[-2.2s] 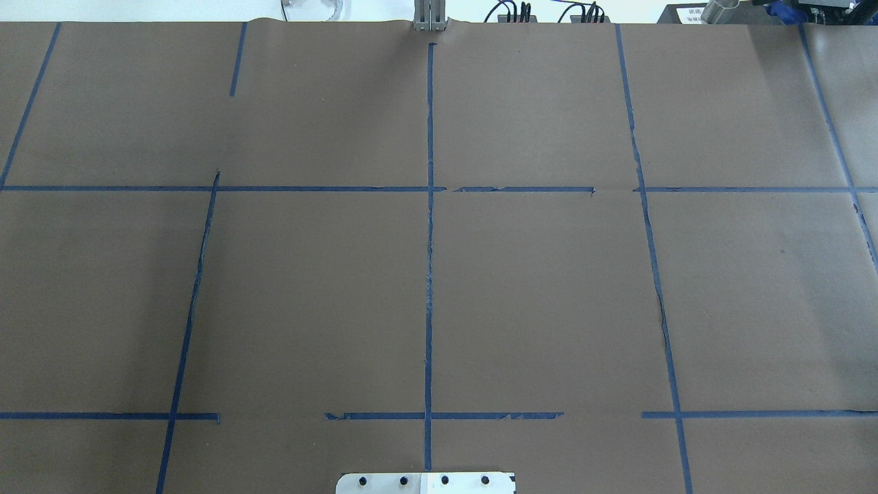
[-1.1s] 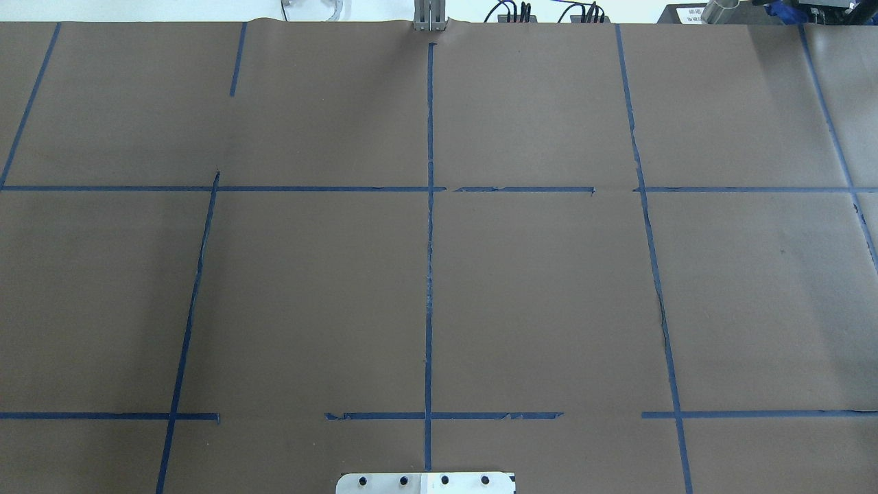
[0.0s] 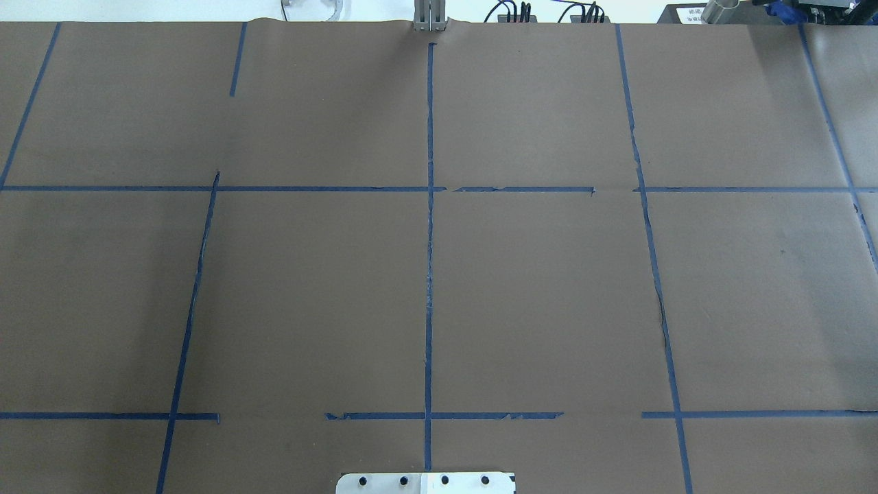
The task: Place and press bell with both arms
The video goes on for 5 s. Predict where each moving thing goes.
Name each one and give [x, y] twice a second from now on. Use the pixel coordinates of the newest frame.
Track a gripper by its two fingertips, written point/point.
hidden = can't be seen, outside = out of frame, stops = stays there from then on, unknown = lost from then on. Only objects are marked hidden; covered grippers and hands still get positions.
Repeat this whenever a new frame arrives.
robot's left gripper: outside outside outside outside outside outside outside outside outside outside [131, 304]/[160, 299]

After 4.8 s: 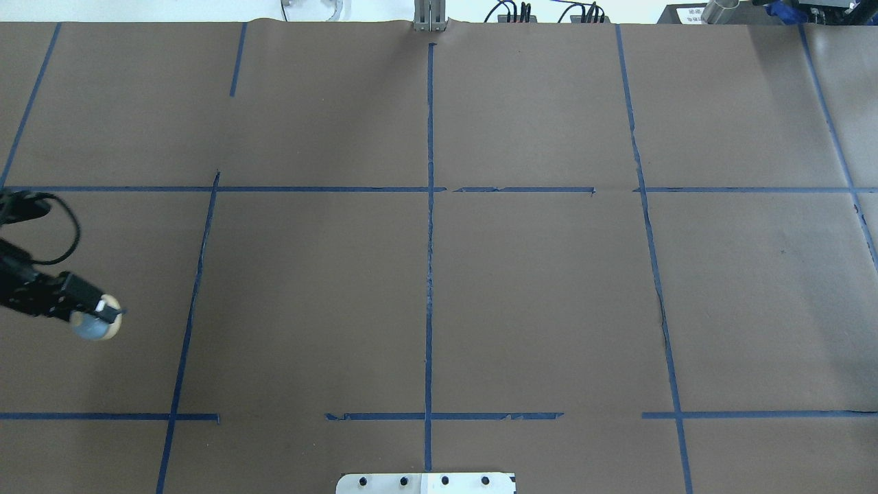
light blue bell: [96, 318] [254, 272] [403, 228] [418, 227] [433, 226] stops
robot's left gripper: [74, 325]/[104, 323] [260, 261]/[292, 251] [411, 227]/[445, 220] [429, 229]/[462, 222] [417, 230]/[450, 224] [411, 225]/[448, 218] [404, 215]/[452, 206] [349, 215]/[400, 204] [275, 226]/[328, 218] [202, 237]/[255, 237] [194, 240]/[247, 240]
robot's right gripper: outside outside outside outside outside outside outside [799, 226]/[839, 220] [582, 211]/[626, 214] [450, 221]/[474, 228] [426, 221]/[426, 221]

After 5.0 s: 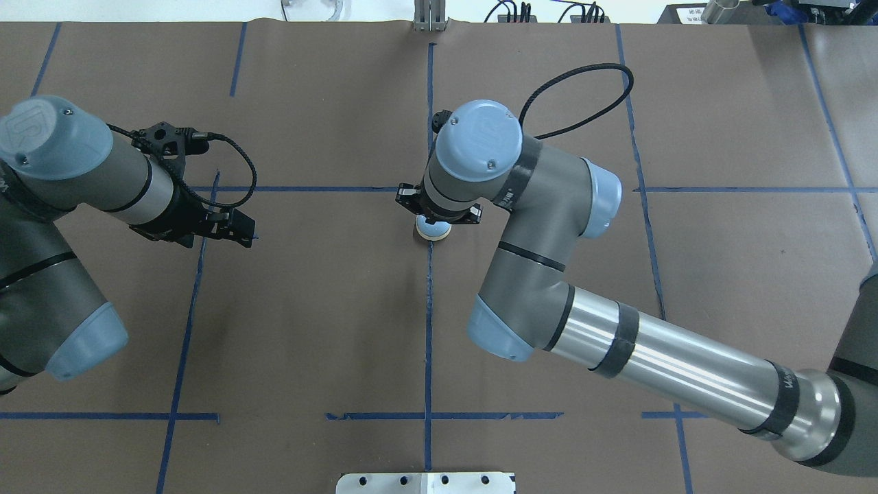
robot's left gripper: [194, 240]/[247, 240] [194, 239]/[247, 239] [193, 239]/[247, 239] [192, 240]/[245, 240] [189, 240]/[243, 240] [157, 230]/[211, 232] [32, 211]/[86, 221] outside outside outside outside
robot's right gripper: [426, 221]/[426, 221] [433, 218]/[433, 218] [436, 218]/[436, 218] [435, 219]/[435, 219] [442, 201]/[442, 201] [596, 174]/[596, 174] [831, 176]/[832, 177] outside outside outside outside

